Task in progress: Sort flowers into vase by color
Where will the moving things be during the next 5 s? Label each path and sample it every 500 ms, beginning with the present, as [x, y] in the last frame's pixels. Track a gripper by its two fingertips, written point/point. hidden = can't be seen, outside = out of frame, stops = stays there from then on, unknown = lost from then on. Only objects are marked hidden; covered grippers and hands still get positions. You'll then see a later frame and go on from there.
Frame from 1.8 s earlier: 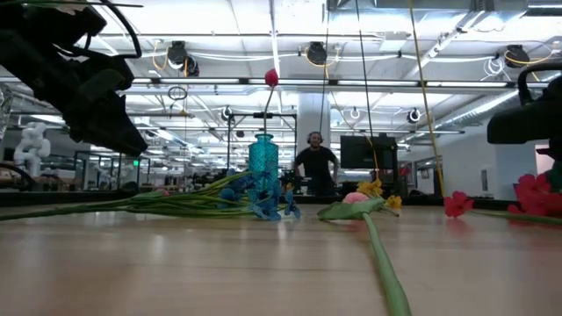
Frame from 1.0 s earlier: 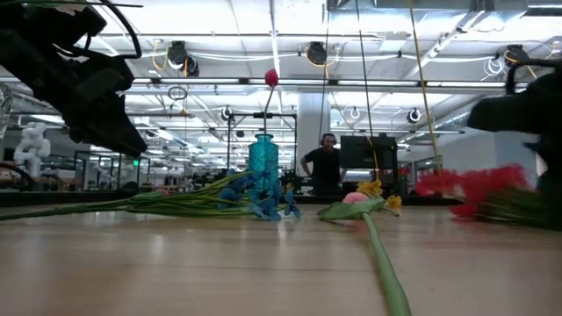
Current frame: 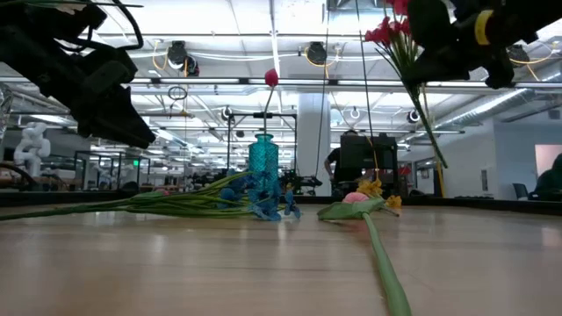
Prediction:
red flower bunch: [408, 68] [401, 61] [382, 61] [320, 47] [304, 30] [295, 31] [285, 54] [279, 81] [277, 92] [276, 97] [276, 99]
robot's right gripper: [404, 80]/[405, 80] [399, 89]/[400, 89] [378, 95]/[378, 95] [301, 55]/[301, 55] [302, 28]/[302, 28] [284, 29]/[284, 29] [279, 66]/[279, 66] [270, 98]/[270, 98] [268, 115]/[268, 115] [270, 107]/[273, 110] [268, 106]/[274, 111]

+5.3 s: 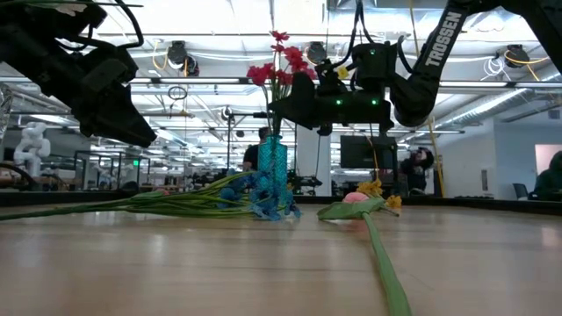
blue flower bunch: [184, 201] [184, 201] [184, 201] [184, 201] [184, 201] [184, 201] [184, 201] [185, 203] [190, 204] [195, 203] [191, 176]
robot's left gripper: [149, 143]/[154, 137] [149, 143]/[154, 137] [149, 143]/[154, 137] [149, 143]/[154, 137] [149, 144]/[154, 137] [160, 146]/[161, 136] [171, 172]/[170, 162] [178, 202]/[178, 195] [183, 219]/[184, 220] [186, 216]/[186, 216] [184, 176]/[185, 176]
robot's right gripper: [268, 106]/[275, 111] [269, 108]/[279, 116] [287, 113]/[298, 123] [347, 155]/[365, 166] [414, 180]/[436, 184] [440, 175]/[462, 180] [437, 173]/[458, 178] [435, 172]/[456, 177] [432, 171]/[453, 176] [438, 172]/[460, 177] [437, 172]/[459, 177]

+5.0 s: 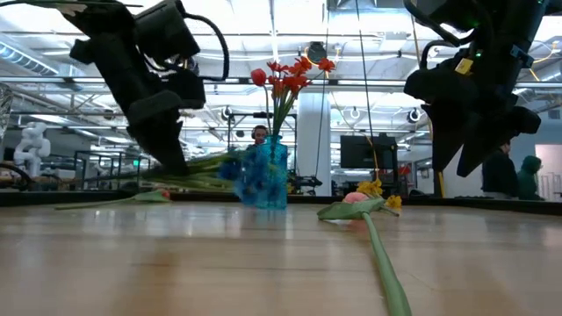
blue flower bunch: [191, 176] [183, 126] [180, 74] [177, 52] [174, 46] [169, 62] [170, 54] [179, 50] [218, 51] [254, 51] [268, 39]
robot's left gripper: [184, 176]/[185, 176] [179, 130]/[179, 129] [178, 78]/[178, 78] [187, 29]/[187, 29] [176, 40]/[176, 40] [173, 75]/[173, 75] [172, 55]/[172, 54] [183, 51]/[183, 51] [220, 56]/[220, 56] [256, 53]/[256, 53] [271, 39]/[271, 39]
robot's right gripper: [437, 172]/[459, 177] [435, 171]/[458, 176] [435, 171]/[457, 176] [426, 168]/[449, 173] [437, 178]/[461, 184] [430, 177]/[454, 184] [421, 172]/[446, 179] [403, 161]/[427, 169] [395, 159]/[419, 166] stops

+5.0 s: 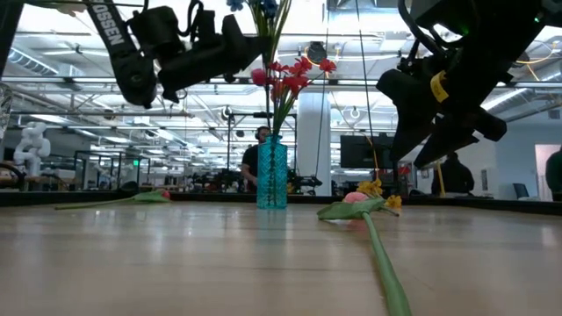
blue flower bunch: [268, 39] [271, 43] [280, 72] [284, 90] [286, 94] [287, 98] [289, 101] [285, 97] stops
robot's left gripper: [271, 39]/[271, 39] [273, 42]/[273, 42] [281, 67]/[281, 67] [286, 93]/[286, 93] [285, 97]/[287, 95] [285, 101]/[288, 97] [284, 107]/[287, 104] [275, 107]/[278, 104] [273, 107]/[276, 104] [273, 108]/[276, 104] [269, 104]/[275, 98]

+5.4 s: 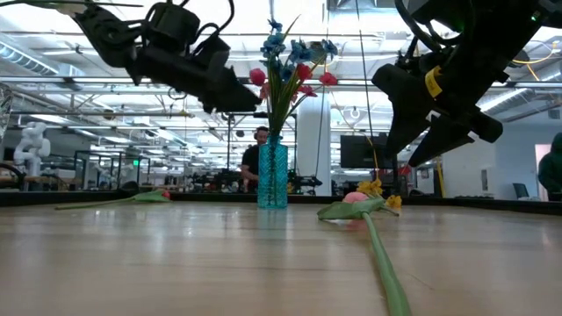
yellow flower bunch: [378, 197] [378, 197] [378, 197] [377, 198] [373, 199] [384, 194] [432, 169] [388, 37] [304, 5] [238, 6] [211, 7]
robot's left gripper: [255, 108]/[259, 102] [232, 109]/[234, 102] [200, 106]/[200, 97] [195, 115]/[194, 105] [192, 120]/[191, 110] [192, 120]/[192, 111] [193, 117]/[192, 108] [204, 63]/[198, 47] [200, 41]/[193, 23] outside outside
robot's right gripper: [386, 158]/[409, 165] [376, 167]/[399, 171] [364, 179]/[386, 185] [358, 195]/[380, 198] [367, 218]/[386, 214] [398, 202]/[399, 202] [438, 172]/[439, 172] [374, 25]/[375, 26] outside outside outside

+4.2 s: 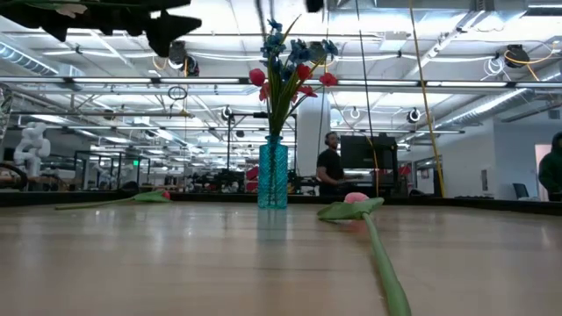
yellow flower bunch: [258, 5] [224, 7] [211, 8] [210, 9] [205, 9] [180, 12] [145, 17] hidden hidden hidden hidden
robot's left gripper: [200, 23]/[189, 1] outside outside outside outside outside [163, 3]/[162, 2] outside outside outside outside
robot's right gripper: outside outside outside outside outside [272, 34]/[284, 46] [375, 110]/[388, 119] [401, 131]/[415, 143] [399, 128]/[413, 140] [398, 127]/[411, 139] [393, 121]/[406, 135]

